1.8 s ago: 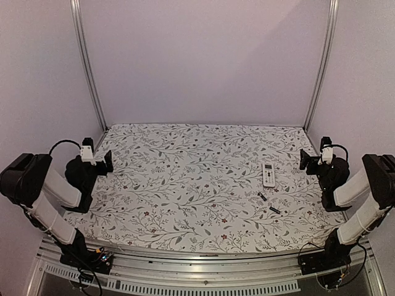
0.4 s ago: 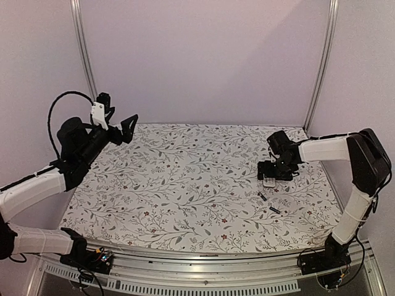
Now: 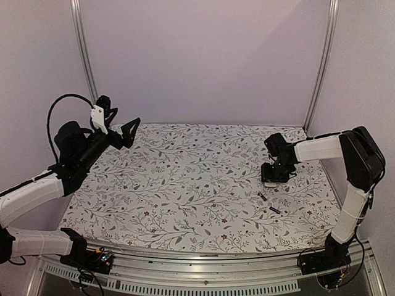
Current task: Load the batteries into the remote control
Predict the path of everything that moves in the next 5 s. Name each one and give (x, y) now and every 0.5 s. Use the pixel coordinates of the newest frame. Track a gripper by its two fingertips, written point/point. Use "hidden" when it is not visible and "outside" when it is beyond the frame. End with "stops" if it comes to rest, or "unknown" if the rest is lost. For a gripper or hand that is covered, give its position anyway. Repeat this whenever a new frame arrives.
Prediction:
white remote control: (269, 175) (250, 156) (226, 155) (206, 174) (202, 179) (201, 178) (199, 169) (196, 164) (195, 168) (197, 172) (201, 175)
robot's left gripper: (117, 110)/(139, 120) (128, 118)/(148, 135) (169, 138)/(177, 169) (191, 164)/(186, 188) (195, 169)/(192, 181) (193, 174)/(192, 179) (191, 170)/(193, 177) (185, 176)/(187, 180) (184, 182)/(187, 185) (187, 182)/(190, 185) (191, 186)/(193, 191)
robot's right gripper: (263, 179)/(276, 179) (256, 160)/(266, 159) (224, 170)/(231, 163) (210, 190)/(216, 181) (208, 193)/(213, 184) (206, 194)/(213, 181) (221, 165)/(231, 139) (229, 154)/(243, 130) (219, 181)/(224, 156) (218, 152)/(224, 132) (219, 166)/(223, 151)

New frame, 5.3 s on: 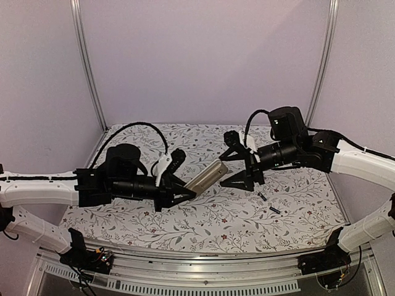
white remote control: (205, 179) (213, 186) (214, 189) (214, 190) (213, 188) (210, 186) (209, 185) (209, 185) (209, 185) (207, 182) (205, 179)
robot's left gripper: (193, 190)/(195, 194) (201, 196)/(203, 200) (201, 197)/(202, 200) (201, 198)/(202, 202) (200, 192)/(204, 203) (188, 162)/(194, 201) (194, 164)/(201, 199) (195, 169)/(200, 196) (196, 176)/(199, 195) (193, 175)/(197, 193) (192, 172)/(196, 190)
robot's right gripper: (221, 184)/(220, 159) (231, 190)/(223, 154) (228, 197)/(218, 173) (225, 189)/(219, 175) (224, 190)/(219, 174) (222, 192)/(220, 174) (220, 193)/(219, 176) (219, 191)/(218, 173) (219, 192)/(218, 175) (233, 166)/(243, 138) (231, 169)/(237, 161)

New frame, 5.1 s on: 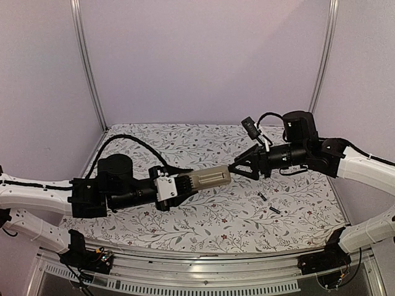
white remote control: (205, 178) (204, 176) (203, 174) (202, 172) (202, 170) stops
robot's left gripper: (192, 171)/(196, 189) (191, 167)/(196, 185) (191, 167)/(196, 185) (191, 167)/(195, 185) (191, 162)/(197, 180) (189, 164)/(194, 181) stops
robot's right gripper: (230, 169)/(235, 162) (227, 172)/(230, 167) (225, 169)/(228, 165) (223, 168)/(224, 164) (220, 166)/(222, 162) (223, 161)/(225, 156) (223, 162)/(224, 158) (222, 160)/(222, 160) stops

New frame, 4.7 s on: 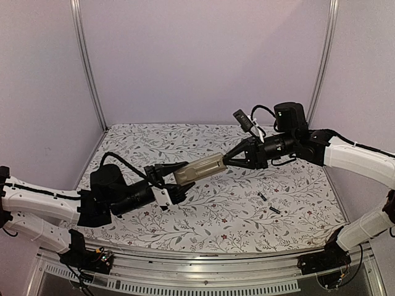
white remote control: (200, 169) (201, 168) (201, 167) (200, 165) (199, 164) (198, 162) (198, 163) (200, 164) (203, 168) (207, 174) (207, 173)
robot's left gripper: (188, 165)/(194, 182) (189, 164)/(195, 181) (189, 164)/(195, 180) (188, 162)/(195, 178) (188, 160)/(195, 176) (188, 160)/(194, 176) (188, 160)/(195, 176) (192, 162)/(199, 178) (189, 162)/(197, 181) (194, 167)/(200, 187) (195, 168)/(201, 188)
robot's right gripper: (223, 164)/(222, 162) (222, 164)/(221, 161) (221, 163)/(220, 161) (219, 160)/(219, 158) (218, 158)/(218, 156) (216, 157)/(216, 154) (211, 158)/(212, 153) (209, 167)/(212, 156) (235, 193)/(230, 157) (230, 190)/(222, 149) (220, 182)/(215, 156)

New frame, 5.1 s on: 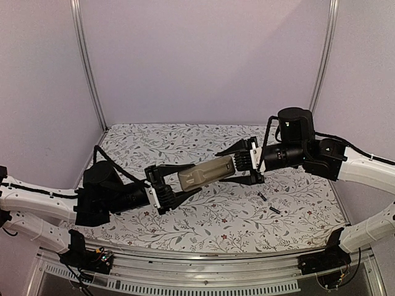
white remote control: (207, 173) (208, 174) (207, 162) (207, 158) (207, 157) (207, 157) (207, 155) (202, 151) (198, 149) stops
robot's left gripper: (194, 167)/(200, 187) (196, 167)/(202, 188) (189, 146)/(204, 172) (179, 148)/(190, 156) (192, 160)/(197, 164) (193, 156)/(199, 161) (193, 153)/(196, 156) (197, 157)/(198, 159) (186, 147)/(188, 149) (187, 149)/(189, 152) (188, 155)/(190, 158)
robot's right gripper: (219, 180)/(215, 158) (221, 181)/(217, 161) (219, 172)/(218, 151) (219, 167)/(219, 147) (219, 167)/(219, 147) (220, 166)/(220, 146) (220, 166)/(220, 146) (220, 167)/(220, 143) (228, 147)/(234, 128) (226, 147)/(231, 139) (223, 147)/(226, 139)

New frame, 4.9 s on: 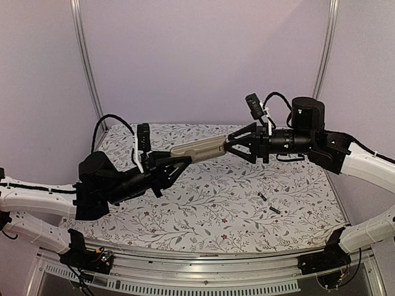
robot's left gripper: (187, 154)/(190, 157) (188, 154)/(190, 158) (190, 156)/(192, 160) (191, 157)/(192, 161) (191, 157)/(193, 161) (191, 155)/(193, 158) (192, 155)/(194, 158) (192, 154)/(194, 157) (194, 158)/(196, 162) (186, 151)/(189, 154) (186, 156)/(187, 161)
robot's right gripper: (225, 147)/(228, 139) (222, 149)/(224, 142) (222, 150)/(223, 144) (225, 151)/(226, 144) (225, 151)/(227, 146) (225, 148)/(226, 145) (224, 148)/(225, 144) (222, 147)/(223, 142) (215, 160)/(216, 148) (234, 155)/(236, 137) (231, 151)/(230, 130)

